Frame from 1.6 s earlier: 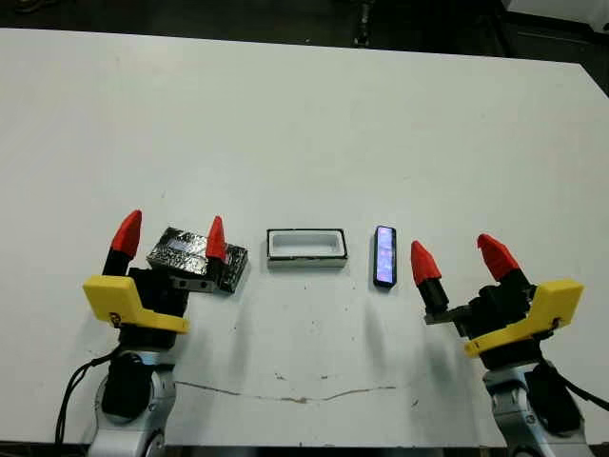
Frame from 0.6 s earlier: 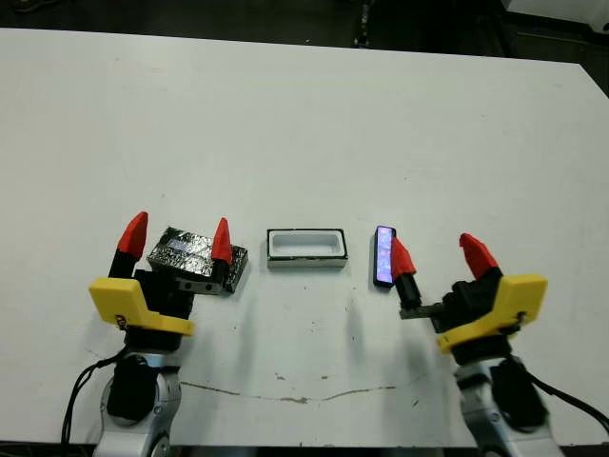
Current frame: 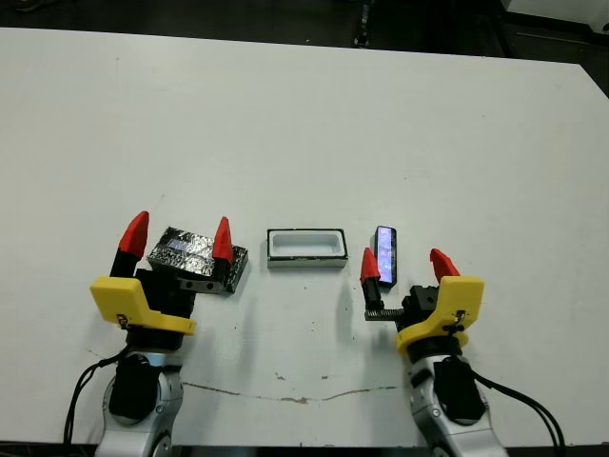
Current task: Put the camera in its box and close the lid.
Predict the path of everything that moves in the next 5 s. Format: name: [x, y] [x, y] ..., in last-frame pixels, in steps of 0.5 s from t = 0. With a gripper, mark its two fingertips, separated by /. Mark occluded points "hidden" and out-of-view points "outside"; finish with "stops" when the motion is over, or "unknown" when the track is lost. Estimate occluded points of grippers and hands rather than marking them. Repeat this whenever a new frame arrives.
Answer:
slim black camera: [384, 256] [384, 256] [385, 256] [388, 257] [390, 257] [392, 256] [463, 184] [419, 194] [375, 203] [331, 213] [317, 223]
right gripper: [367, 248]/[433, 249] [364, 257]/[429, 257] [363, 264]/[424, 264] [373, 265]/[415, 266] [383, 267]/[405, 268] [385, 265]/[409, 265] [462, 195]/[487, 183] [422, 202]/[438, 187] [382, 209]/[390, 190] [342, 216]/[341, 194] [330, 227]/[328, 205]

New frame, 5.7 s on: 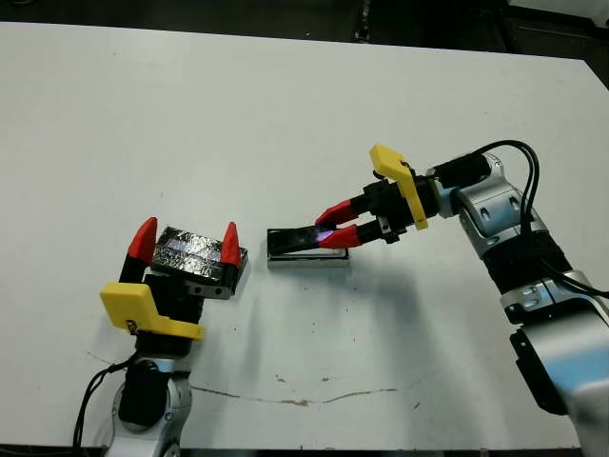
right gripper: [319, 245]/[315, 223] [320, 239]/[318, 218] [322, 232]/[319, 211] [328, 238]/[324, 217] [328, 246]/[325, 225] [319, 249]/[316, 227] [314, 243]/[309, 211] [348, 205]/[346, 140] [346, 194]/[350, 142] [333, 193]/[345, 166] [330, 212]/[339, 195]

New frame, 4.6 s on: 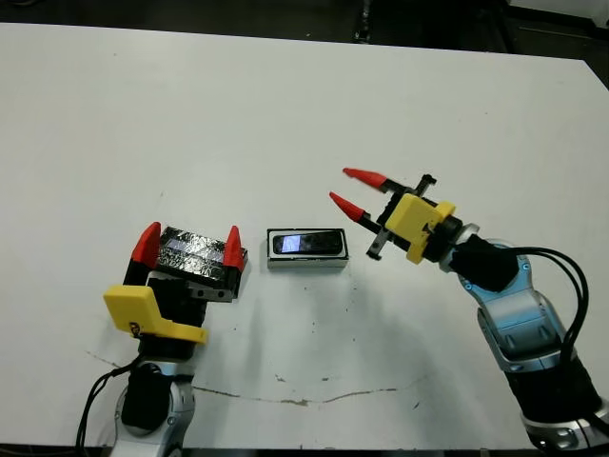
left gripper: [158, 223]/[235, 227] [158, 223]/[235, 227] [158, 223]/[236, 227] [154, 220]/[233, 225] [150, 184]/[225, 211] [167, 135]/[204, 205] [210, 160]/[191, 240] [235, 199]/[203, 272] [233, 216]/[203, 282] [230, 233]/[202, 292] [220, 237]/[193, 293]
right gripper: [330, 193]/[344, 170] [329, 216]/[338, 201] [329, 239]/[332, 232] [376, 226]/[379, 221] [426, 225]/[431, 220] [427, 263]/[432, 258] [427, 269]/[431, 265] stops

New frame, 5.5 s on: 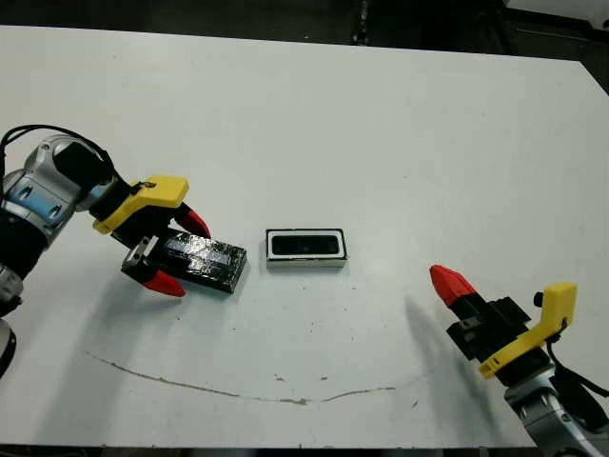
glossy black box lid: [197, 259] [197, 259] [199, 258] [208, 242] [215, 224] [230, 223] [251, 233] [269, 239] [283, 239] [296, 239] [310, 241]
left gripper: [209, 240]/[184, 294] [198, 235]/[174, 288] [185, 230]/[171, 272] [183, 228]/[181, 268] [185, 220]/[190, 260] [199, 219]/[206, 259] [219, 226]/[226, 266] [237, 230]/[245, 270] [250, 228]/[258, 269] [264, 228]/[272, 268] [278, 227]/[284, 268]

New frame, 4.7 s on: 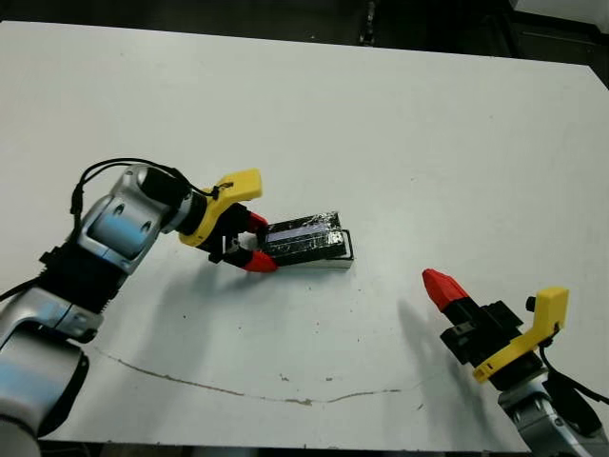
glossy black box lid: [302, 239] [315, 242] [318, 244] [311, 245] stops
left gripper: [269, 228]/[277, 268] [285, 227]/[289, 268] [288, 226]/[293, 268] [312, 223]/[313, 282] [290, 220]/[295, 275] [226, 174]/[248, 229] [182, 120]/[228, 160] [289, 165]/[321, 178] [312, 199]/[319, 203] [309, 212]/[315, 214] [311, 214]/[317, 217]

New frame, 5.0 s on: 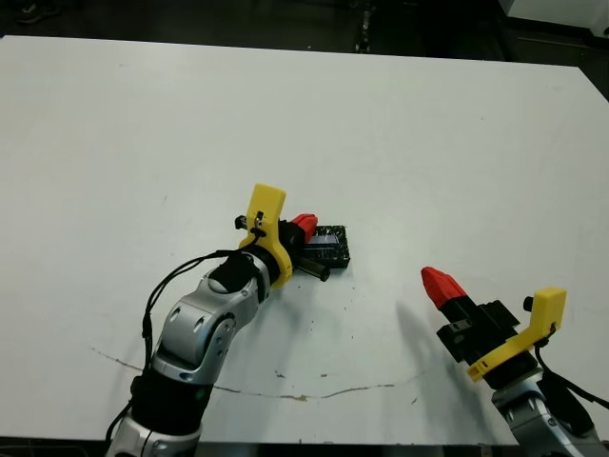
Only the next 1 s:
left gripper: [311, 214]/[317, 217] [308, 217]/[314, 220] [203, 110]/[209, 114]

